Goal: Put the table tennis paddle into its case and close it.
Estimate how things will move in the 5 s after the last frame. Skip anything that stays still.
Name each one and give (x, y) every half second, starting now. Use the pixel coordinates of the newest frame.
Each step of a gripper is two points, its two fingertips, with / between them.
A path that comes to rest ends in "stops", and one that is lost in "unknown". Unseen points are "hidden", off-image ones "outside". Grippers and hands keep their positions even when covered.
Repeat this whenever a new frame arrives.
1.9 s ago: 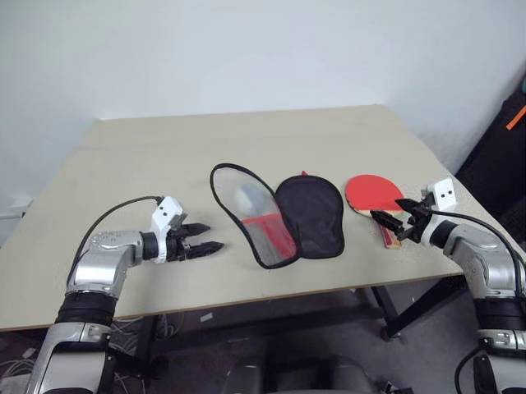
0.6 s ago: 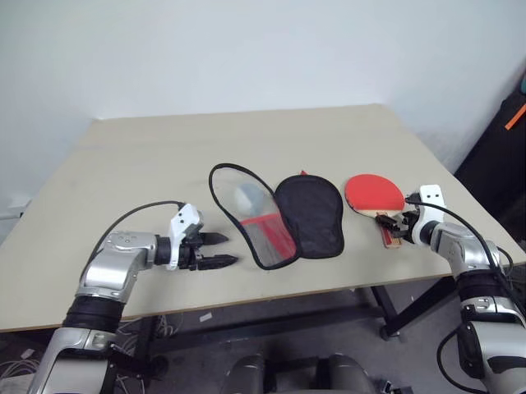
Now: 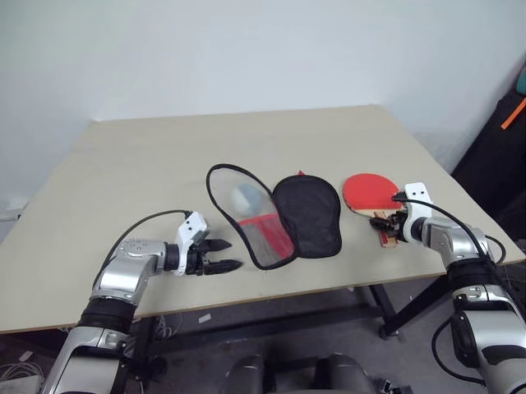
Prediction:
red table tennis paddle: (376, 203) (366, 198) (325, 163) (302, 199) (301, 202) (298, 204) (298, 206) (305, 206) (303, 206) (302, 207) (309, 208)
red and black paddle case: (279, 216) (270, 220) (268, 219) (268, 219) (267, 219) (266, 218) (267, 218) (284, 211) (294, 212) (302, 213) (310, 213)
blue and white plush keychain: (249, 199) (243, 200) (240, 200) (240, 200) (239, 200) (238, 200) (238, 200) (246, 199) (243, 199) (242, 199) (249, 198)
left gripper: (243, 263)/(233, 245) (243, 262)/(233, 241) (249, 257)/(240, 238) (251, 256)/(242, 237) (253, 255)/(243, 236) (255, 254)/(245, 235) (256, 254)/(245, 235) (275, 231)/(268, 213) (283, 230)/(278, 220) (291, 236)/(288, 233) (310, 221)/(307, 218)
right gripper: (369, 221)/(389, 216) (368, 218)/(380, 213) (326, 185)/(337, 180) (305, 216)/(316, 212) (303, 220)/(314, 216) (299, 223)/(311, 219) (294, 224)/(315, 217) (334, 106)/(344, 104) (340, 116)/(349, 115) (341, 128)/(351, 129) (336, 134)/(346, 134)

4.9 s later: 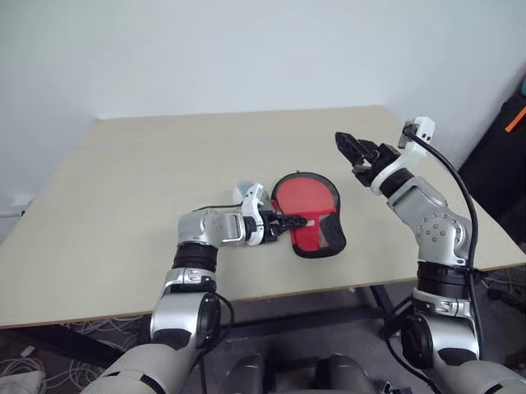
red table tennis paddle: (307, 208) (314, 208) (317, 206) (319, 227) (324, 246) (328, 255) stops
red and black paddle case: (308, 213) (316, 213) (321, 211) (321, 232) (326, 252) (330, 261) stops
blue and white plush keychain: (248, 198) (254, 197) (253, 197) (259, 203) (264, 212) (265, 221) (263, 221) (266, 220) (267, 220) (265, 219) (270, 216)
left gripper: (308, 222)/(304, 218) (320, 218)/(316, 214) (321, 231)/(317, 227) (316, 257)/(313, 253) (318, 280)/(314, 274) (313, 288)/(307, 281) (284, 275)/(276, 262) (281, 246)/(273, 231) (276, 227)/(268, 213) (271, 224)/(267, 216) (275, 218)/(271, 213)
right gripper: (335, 133)/(345, 133) (339, 140)/(348, 140) (343, 143)/(352, 144) (341, 144)/(350, 145) (338, 146)/(347, 146) (332, 152)/(347, 153) (316, 180)/(339, 177) (305, 211)/(325, 203) (299, 230)/(318, 218) stops

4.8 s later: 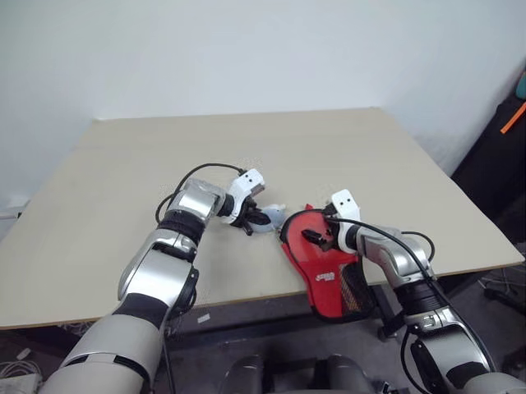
blue and white plush keychain: (266, 219) (276, 210) (285, 201) (287, 196) (302, 186) (319, 189) (330, 199) (327, 191) stops
left gripper: (270, 222)/(267, 217) (281, 212)/(278, 207) (292, 202)/(289, 198) (295, 196)/(293, 191) (309, 189)/(306, 185) (324, 194)/(322, 189) (334, 204)/(331, 198) (337, 192)/(332, 169) (304, 213)/(300, 194) (329, 263)/(326, 242) (333, 260)/(328, 240)
right gripper: (302, 231)/(320, 218) (300, 233)/(318, 218) (298, 234)/(316, 218) (295, 235)/(315, 218) (296, 236)/(315, 218) (295, 238)/(314, 220) (292, 240)/(311, 223) (292, 239)/(313, 220) (311, 201)/(333, 185) (322, 173)/(347, 165) (310, 185)/(328, 179)

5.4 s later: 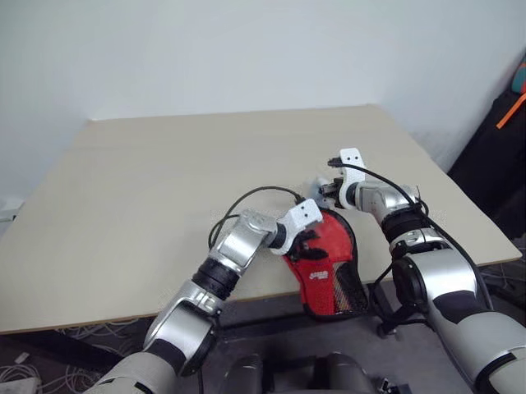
red table tennis paddle: (325, 257) (325, 257) (327, 258) (332, 259) (335, 262) (339, 265) (339, 265) (338, 265) (333, 264) (332, 263) (327, 262)
red and black paddle case: (325, 263) (325, 263) (328, 263) (333, 265) (336, 268) (340, 271) (340, 271) (338, 270) (334, 269) (333, 269) (328, 268)
blue and white plush keychain: (324, 191) (334, 196) (371, 201) (398, 231) (394, 269) (400, 304) (394, 327) (395, 326) (391, 327) (388, 332) (365, 351)
left gripper: (328, 254)/(320, 235) (333, 256)/(322, 240) (336, 257)/(326, 242) (339, 258)/(328, 243) (343, 260)/(332, 245) (347, 263)/(336, 248) (346, 263)/(335, 248) (338, 259)/(328, 245) (314, 251)/(307, 237) (299, 259)/(293, 245) (303, 261)/(296, 247)
right gripper: (319, 190)/(325, 185) (337, 194)/(339, 187) (375, 196)/(377, 191) (401, 230)/(407, 225) (395, 278)/(402, 270) (405, 318)/(411, 307) (396, 342)/(400, 324) (382, 302)/(389, 283) (352, 230)/(372, 222) (340, 224)/(357, 224) (344, 223)/(352, 226)

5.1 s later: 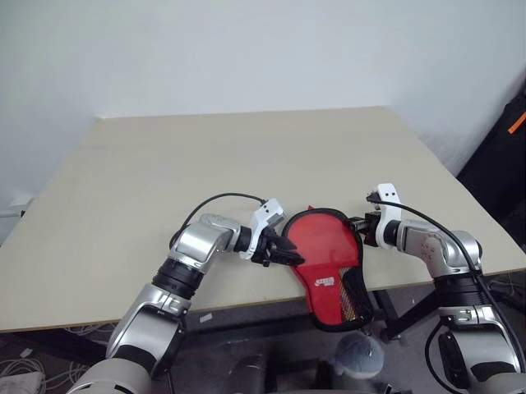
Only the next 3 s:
red table tennis paddle: (326, 262) (321, 233) (339, 190) (334, 197) (323, 210) stops
red and black paddle case: (327, 268) (323, 240) (339, 196) (334, 203) (322, 216) stops
blue and white plush keychain: (359, 355) (362, 331) (367, 288) (369, 287) (351, 300) (344, 304) (344, 304)
left gripper: (305, 261)/(298, 247) (305, 258)/(298, 245) (305, 263)/(296, 250) (303, 263)/(293, 250) (299, 259)/(290, 247) (280, 250)/(271, 237) (263, 242)/(254, 230)
right gripper: (345, 222)/(352, 226) (331, 185)/(339, 191) (364, 153)/(368, 158) (363, 164)/(367, 170) (347, 188)/(356, 193) (338, 209)/(356, 205) (330, 232)/(352, 218)

